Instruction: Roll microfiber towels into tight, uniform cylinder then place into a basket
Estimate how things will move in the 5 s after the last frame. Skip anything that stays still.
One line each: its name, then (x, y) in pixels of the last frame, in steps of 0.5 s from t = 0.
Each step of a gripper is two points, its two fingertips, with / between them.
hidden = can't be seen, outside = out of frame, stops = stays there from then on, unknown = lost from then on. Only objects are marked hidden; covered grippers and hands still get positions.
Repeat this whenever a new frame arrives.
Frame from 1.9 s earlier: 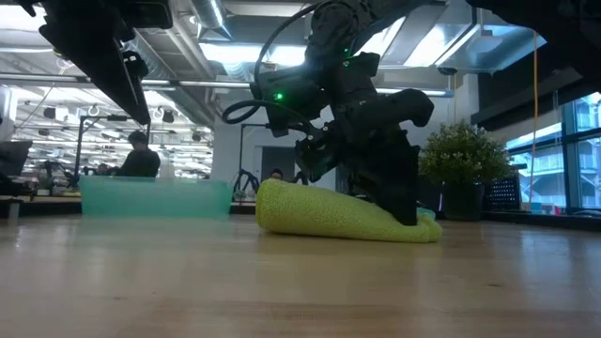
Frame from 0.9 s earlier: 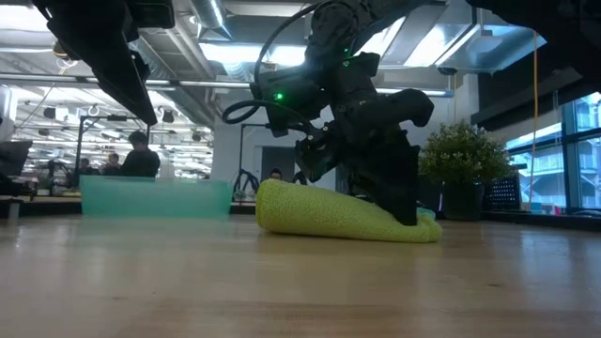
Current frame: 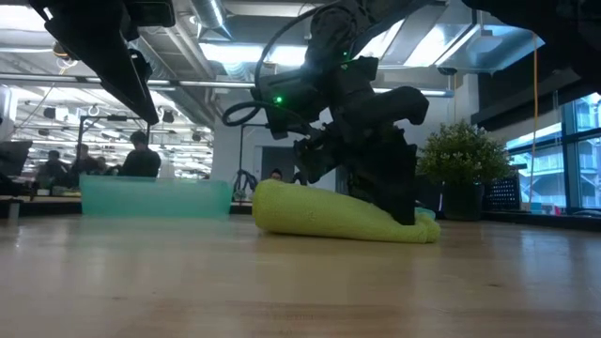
yellow microfiber towel: (338, 213) (336, 214) (333, 214) (317, 214) (301, 214) (285, 214) (272, 214) (267, 213) (268, 211) (274, 212) (280, 212)
robot's right gripper: (409, 236)/(404, 242) (411, 234)/(405, 241) (408, 233)/(403, 241) (388, 228)/(385, 236) (337, 179)/(336, 187) (350, 204)/(349, 210) (335, 208)/(334, 214) (327, 207)/(327, 214) (325, 198)/(329, 208) (325, 185)/(329, 200) (329, 155)/(332, 167)

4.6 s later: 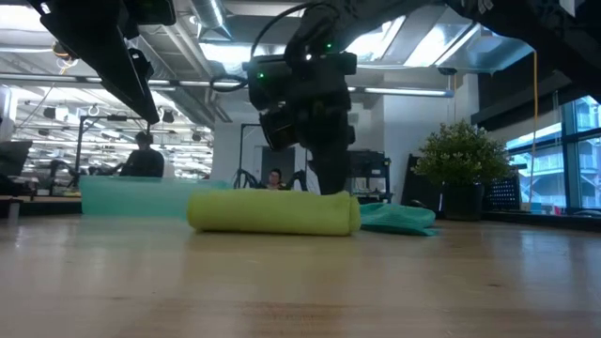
yellow microfiber towel: (274, 212) (281, 212) (284, 212) (284, 212) (287, 213) (289, 213) (295, 214) (301, 213) (299, 212) (286, 208) (272, 206)
robot's left gripper: (156, 121)/(138, 97) (162, 117)/(145, 90) (235, 156)/(230, 141) (265, 212)/(265, 213) (261, 228)/(262, 234) (264, 224)/(265, 233) (271, 219)/(279, 224) (270, 219)/(284, 221) (264, 222)/(280, 223) (253, 228)/(262, 231) (247, 227)/(248, 226)
robot's right gripper: (326, 195)/(330, 206) (330, 146)/(333, 156) (340, 58)/(340, 72) (344, 44)/(343, 60) (344, 44)/(344, 60) (343, 48)/(343, 62) (341, 47)/(341, 62) (336, 46)/(338, 60) stops

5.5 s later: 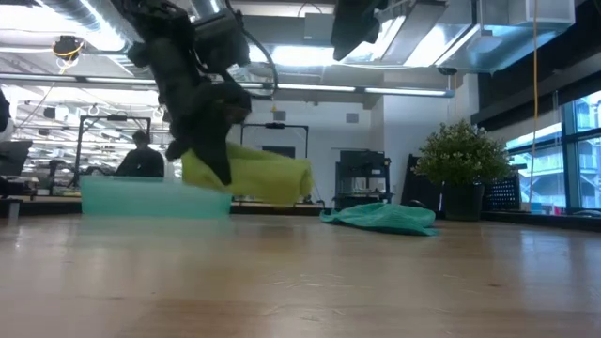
yellow microfiber towel: (246, 174) (205, 155) (170, 156) (160, 178) (158, 189) (158, 191) (151, 192) stops
robot's left gripper: (225, 185)/(226, 184) (190, 139)/(191, 139) (154, 160)/(155, 160) (146, 187)/(146, 187) (142, 195)/(142, 196) (145, 195)/(144, 196) (137, 193)/(136, 195) stops
robot's right gripper: (334, 45)/(335, 59) (331, 43)/(333, 58) (323, 39)/(325, 54) (322, 39)/(324, 54) (320, 41)/(323, 56) (319, 42)/(321, 56) (316, 41)/(319, 55) (310, 38)/(314, 53) (309, 40)/(312, 53) (306, 51)/(315, 60) (300, 48)/(310, 57)

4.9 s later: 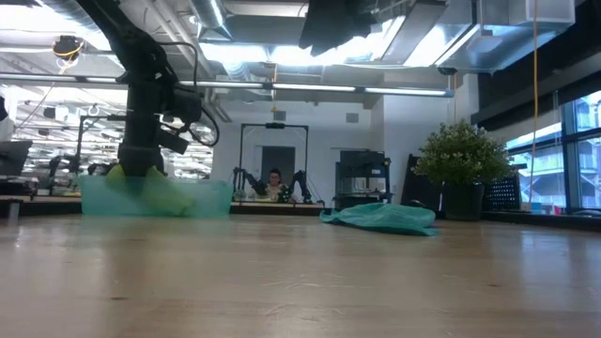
yellow microfiber towel: (150, 192) (151, 192) (150, 192) (148, 194) (146, 196) (145, 199) (142, 200) (137, 202) stops
robot's left gripper: (138, 193)/(137, 195) (138, 193)/(137, 195) (139, 194)/(139, 196) (137, 193)/(136, 197) (141, 182)/(140, 189) (167, 171)/(171, 180) (159, 197)/(160, 208) (156, 198)/(155, 209) (160, 155)/(167, 165) (199, 124)/(196, 118) (209, 114)/(208, 101)
robot's right gripper: (300, 48)/(310, 57) (300, 48)/(310, 57) (300, 48)/(310, 57) (300, 48)/(310, 57) (300, 48)/(310, 57) (300, 48)/(310, 57) (301, 49)/(310, 58) (301, 49)/(310, 57) (301, 49)/(310, 57) (301, 49)/(309, 57) (289, 39)/(297, 48)

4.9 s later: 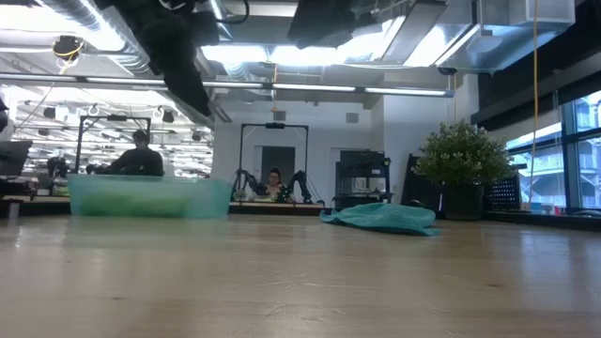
teal microfiber towel: (383, 218) (383, 218) (383, 218) (367, 219) (357, 221) (356, 222) (356, 222) (355, 222) (350, 220) (330, 210) (311, 201)
robot's left gripper: (209, 114)/(206, 102) (214, 128)/(217, 114) (216, 130)/(221, 115) (215, 129)/(220, 113) (218, 133)/(215, 117) (256, 165)/(263, 159) (292, 201)/(305, 204) (291, 217)/(302, 223) (291, 219)/(296, 221) (279, 195)/(279, 195) (279, 156)/(279, 156)
robot's right gripper: (289, 39)/(297, 48) (336, 114)/(346, 122) (394, 213)/(408, 215) (372, 222)/(382, 226) (374, 218)/(371, 224) (373, 172)/(366, 183) (372, 95)/(367, 110) (370, 80)/(365, 96) (375, 83)/(370, 99) (389, 78)/(377, 93) (372, 148)/(354, 158)

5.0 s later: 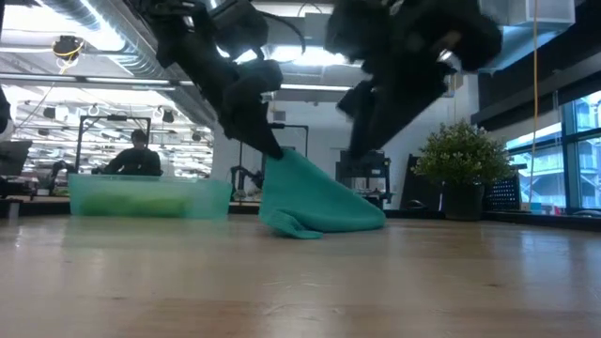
teal microfiber towel: (311, 201) (309, 203) (303, 203) (293, 201) (269, 162) (274, 108) (295, 123) (308, 133) stops
robot's left gripper: (279, 156)/(279, 156) (264, 168)/(264, 168) (264, 168)/(264, 168) (241, 165)/(241, 165) (198, 116)/(198, 116) (215, 42)/(215, 42) (240, 58)/(240, 58) (252, 60)/(252, 60) (255, 51)/(255, 51) (251, 55)/(251, 55) (261, 67)/(261, 67)
robot's right gripper: (372, 148)/(354, 158) (314, 242)/(303, 235) (311, 243)/(305, 238) (314, 241)/(314, 241) (335, 128)/(335, 128) (348, 49)/(348, 49) (360, 63)/(360, 63) (373, 72)/(373, 72) (367, 69)/(367, 69) stops

